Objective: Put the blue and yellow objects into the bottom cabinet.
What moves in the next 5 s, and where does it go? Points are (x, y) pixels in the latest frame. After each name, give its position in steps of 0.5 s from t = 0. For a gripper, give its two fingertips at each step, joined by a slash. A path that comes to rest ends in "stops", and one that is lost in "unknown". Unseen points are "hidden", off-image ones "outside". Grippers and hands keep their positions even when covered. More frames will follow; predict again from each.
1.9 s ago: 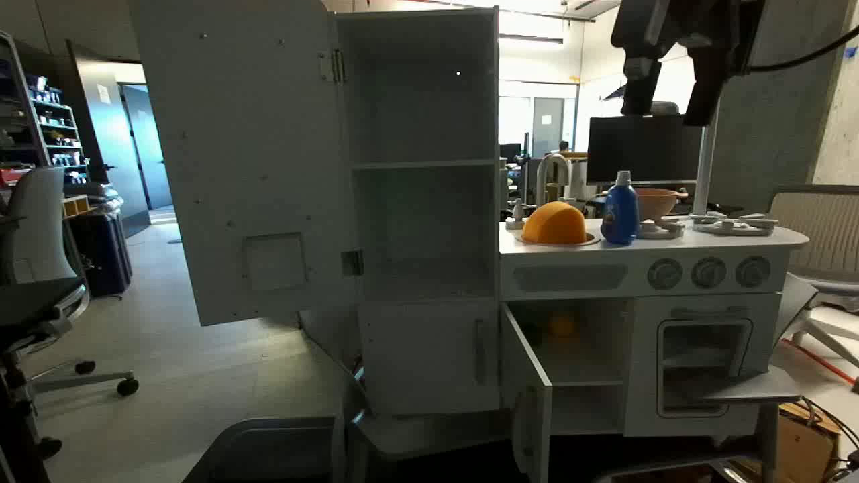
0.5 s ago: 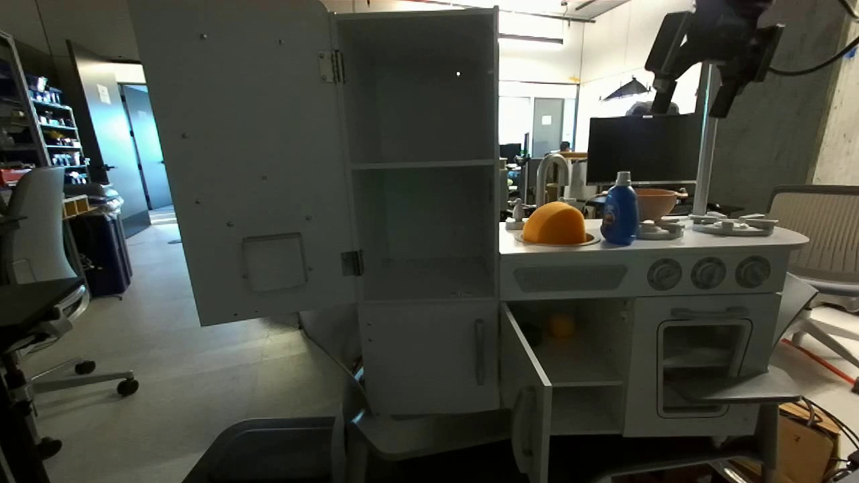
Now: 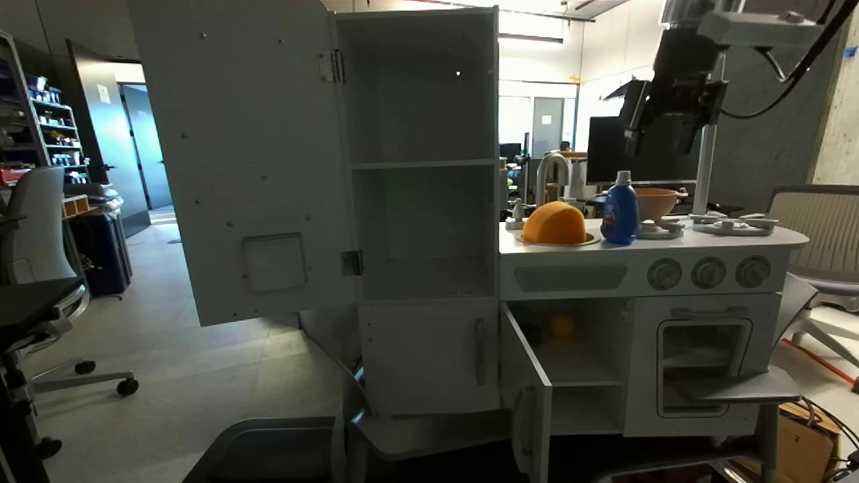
blue bottle: (620, 211) (620, 211) (620, 211) (617, 211) (636, 213) (684, 229) (673, 273) (663, 317) (638, 351) (602, 361) (585, 358)
gripper: (681, 154)/(634, 157) (661, 185)/(620, 192) (638, 207)/(602, 214) (623, 211)/(604, 215) (637, 212)/(619, 217) (708, 230)/(695, 235) (710, 274)/(698, 284) (685, 314)/(668, 325) (651, 355)/(631, 365) (605, 348)/(586, 357) (592, 353)/(574, 363)

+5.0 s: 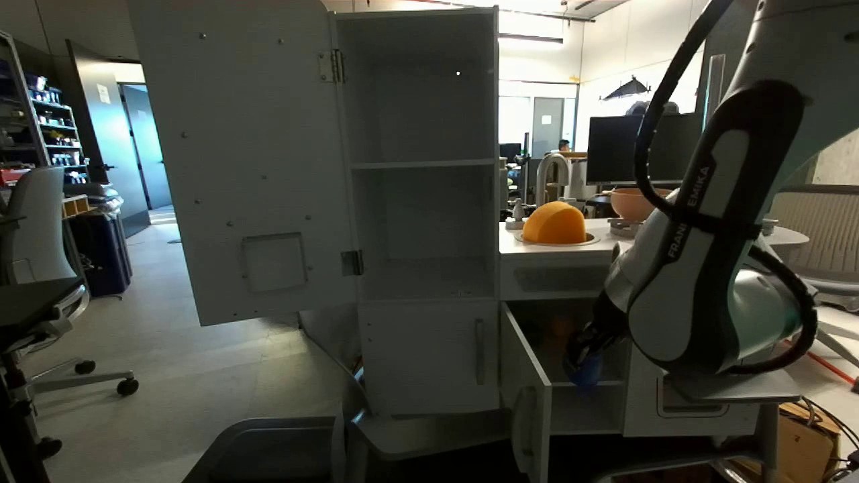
blue bottle: (585, 358) (575, 353) (564, 348) (556, 343) hidden hidden hidden hidden (537, 338) stops
gripper: (592, 353)/(574, 363) (578, 355)/(561, 365) (569, 354)/(552, 364) (556, 334)/(539, 342) (553, 338)/(536, 347) (555, 337)/(528, 352) (556, 332)/(523, 351) (569, 335)/(539, 360) (594, 304)/(572, 335) (614, 209)/(591, 230) (669, 114)/(635, 118)

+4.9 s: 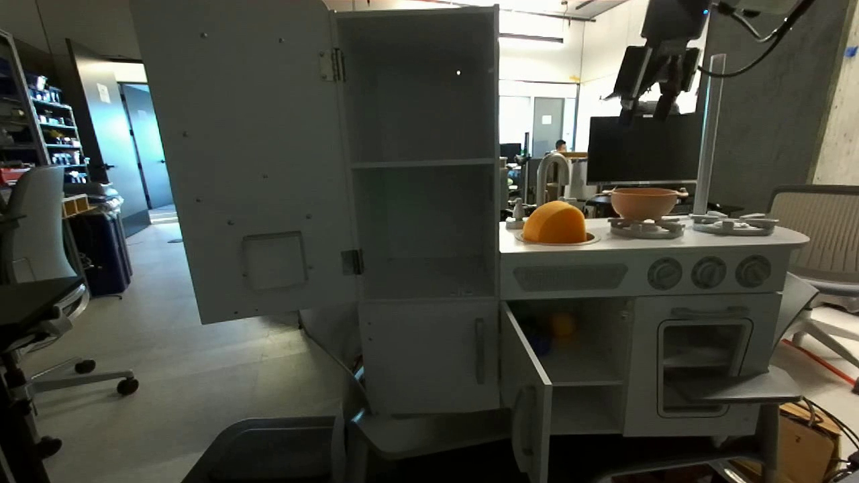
gripper: (659, 121)/(627, 127) (696, 140)/(653, 143) (669, 182)/(623, 178) (677, 167)/(630, 161) (672, 182)/(625, 178) (683, 187)/(635, 185) (678, 183)/(630, 182) (673, 189)/(626, 187) (671, 198)/(624, 196) (670, 204)/(623, 203) (665, 207)/(628, 207)

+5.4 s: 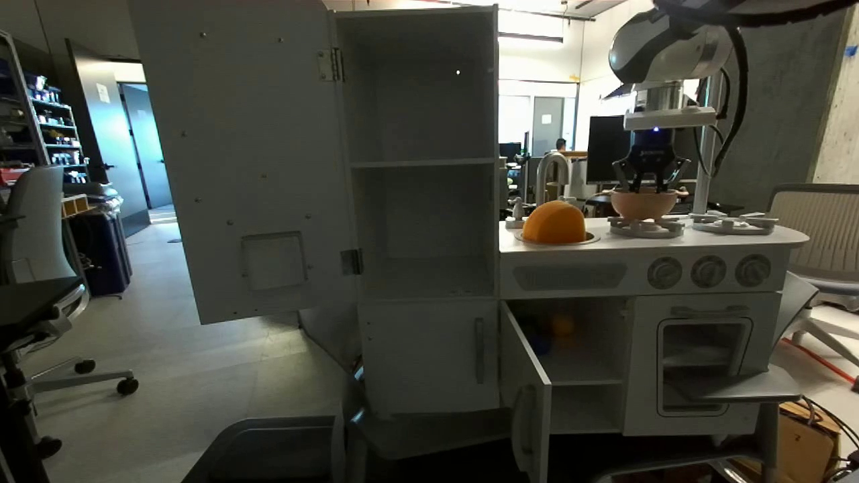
yellow toy corn cob: hidden hidden (658, 142) (684, 121) (728, 98) (769, 102) (797, 111) (777, 147) (755, 187) (735, 222) (715, 256)
gripper: (657, 210)/(639, 210) (650, 194)/(635, 195) (650, 161)/(638, 162) (687, 125)/(680, 126) (723, 111)/(723, 106) (770, 103)/(771, 92) (801, 126)/(800, 111) (772, 160)/(769, 148) (754, 199)/(752, 193) (737, 238)/(733, 237) (740, 287)/(729, 291)

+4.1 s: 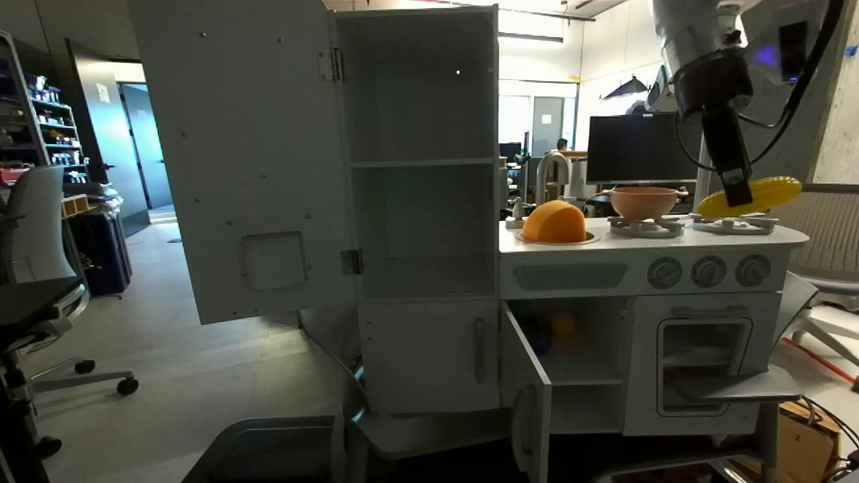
yellow toy corn cob: (749, 197) (729, 231) (710, 265) (683, 300) (646, 337) (618, 360) (593, 366) (561, 358) (560, 372) (555, 368) hidden
gripper: (748, 209)/(746, 205) (737, 249)/(731, 250) (732, 293)/(720, 298) (678, 296)/(662, 300) (648, 333)/(633, 338) (620, 355)/(606, 361) (594, 361)/(580, 366) (562, 352)/(549, 356) (562, 366)/(550, 371) (555, 363)/(543, 368) (546, 361)/(534, 366)

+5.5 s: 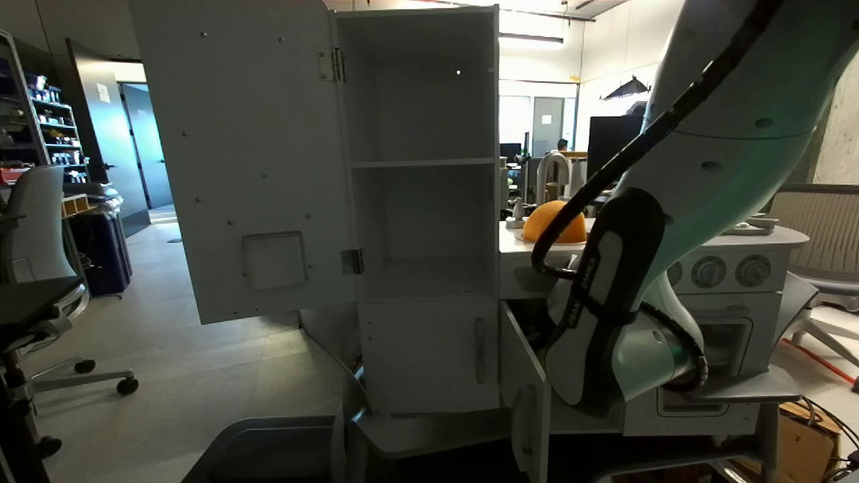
gripper: (544, 345)/(532, 350) (544, 341)/(532, 346) (547, 335)/(527, 343) (557, 331)/(522, 348) (558, 327)/(522, 344) (566, 329)/(530, 349) (589, 322)/(555, 347) (604, 289)/(571, 317) (554, 253)/(515, 277) (546, 305)/(504, 337) (531, 354)/(486, 389)

